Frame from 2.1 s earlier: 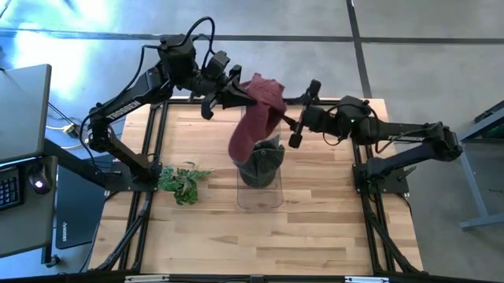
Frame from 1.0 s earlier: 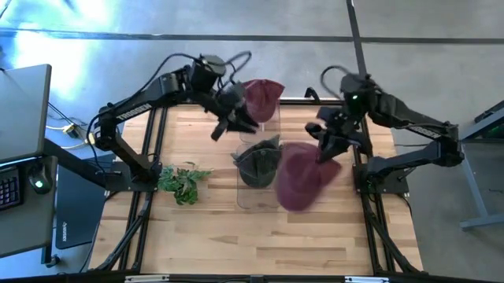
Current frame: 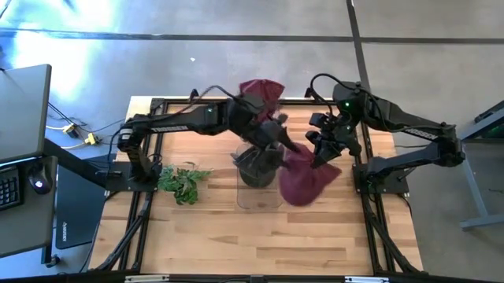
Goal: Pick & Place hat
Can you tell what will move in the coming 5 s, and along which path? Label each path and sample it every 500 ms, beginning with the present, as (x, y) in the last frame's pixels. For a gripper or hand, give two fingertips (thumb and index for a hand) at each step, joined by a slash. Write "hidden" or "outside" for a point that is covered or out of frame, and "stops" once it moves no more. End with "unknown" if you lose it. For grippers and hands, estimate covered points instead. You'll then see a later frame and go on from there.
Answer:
maroon baseball cap: (306, 175) (309, 179) (305, 181) (298, 181) (283, 180) (279, 172) (282, 162) (286, 151) (286, 140) (274, 126) (262, 112)
robot's left gripper: (299, 153)/(291, 168) (304, 150)/(298, 165) (300, 166)/(292, 176) (290, 174)/(289, 175) (283, 166)/(283, 166) (284, 160)/(284, 160) (286, 154)/(286, 154) (286, 153)/(286, 153) (247, 125)/(248, 131) (221, 113)/(222, 117) (231, 123)/(231, 125)
robot's right gripper: (313, 167)/(312, 166) (313, 166)/(312, 166) (314, 167)/(313, 166) (314, 165)/(311, 164) (316, 145)/(312, 138) (317, 157)/(309, 144) (299, 163)/(295, 149) (297, 165)/(296, 164) (294, 120)/(293, 119) (258, 91)/(258, 91) (258, 104)/(258, 104)

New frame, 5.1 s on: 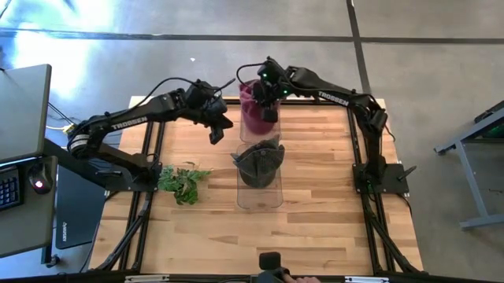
hand on the left: outside outside outside outside outside (211, 278)/(205, 273) (201, 275)/(194, 269) outside outside (206, 277)/(202, 266) (213, 280)/(208, 273)
hand on the right: (287, 281)/(284, 275) outside outside outside outside (290, 277)/(288, 264) outside outside outside outside outside
robot's left gripper: (232, 124)/(232, 126) (236, 123)/(237, 124) (238, 98)/(239, 99) (254, 86)/(254, 86) (253, 102)/(253, 102) (247, 91)/(247, 91) (224, 90)/(224, 90) (237, 89)/(237, 89) (252, 94)/(250, 104) (248, 100)/(244, 113) (252, 103)/(249, 114)
robot's right gripper: (257, 104)/(257, 104) (259, 98)/(259, 95) (265, 96)/(267, 86) (274, 92)/(274, 92) (268, 106)/(269, 101) (258, 111)/(258, 98) (252, 109)/(252, 107) (257, 104)/(257, 103) stops

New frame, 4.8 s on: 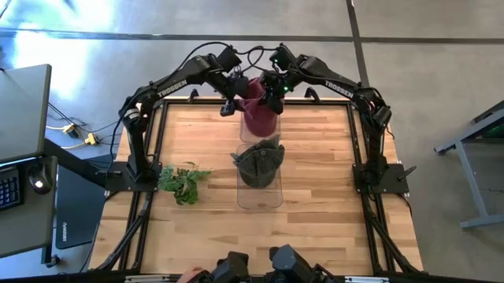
hand on the left: (206, 279)/(202, 269) (216, 281)/(212, 274) outside outside outside outside outside outside outside outside outside
robot's left gripper: (247, 100)/(245, 111) (254, 110)/(253, 119) (251, 116)/(251, 116) (257, 103)/(257, 104) (252, 96)/(253, 100) (235, 88)/(237, 95) (234, 89)/(236, 95) (230, 93)/(231, 96) (218, 90)/(219, 92) (217, 110)/(219, 112) (217, 132)/(218, 134)
robot's right gripper: (259, 104)/(259, 103) (260, 104)/(260, 104) (260, 104)/(260, 104) (269, 93)/(272, 87) (275, 95)/(278, 89) (266, 114)/(268, 108) (261, 95)/(262, 94) (290, 90)/(290, 90) (316, 131)/(316, 131) (322, 155)/(322, 155) (320, 167)/(320, 167)

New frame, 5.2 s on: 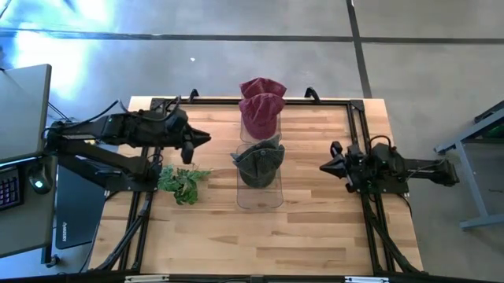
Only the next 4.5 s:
robot's left gripper: (211, 135)/(212, 138) (195, 139)/(196, 141) (191, 151)/(191, 153) (200, 160)/(199, 163) (201, 164)/(201, 167) (200, 160)/(200, 164) stops

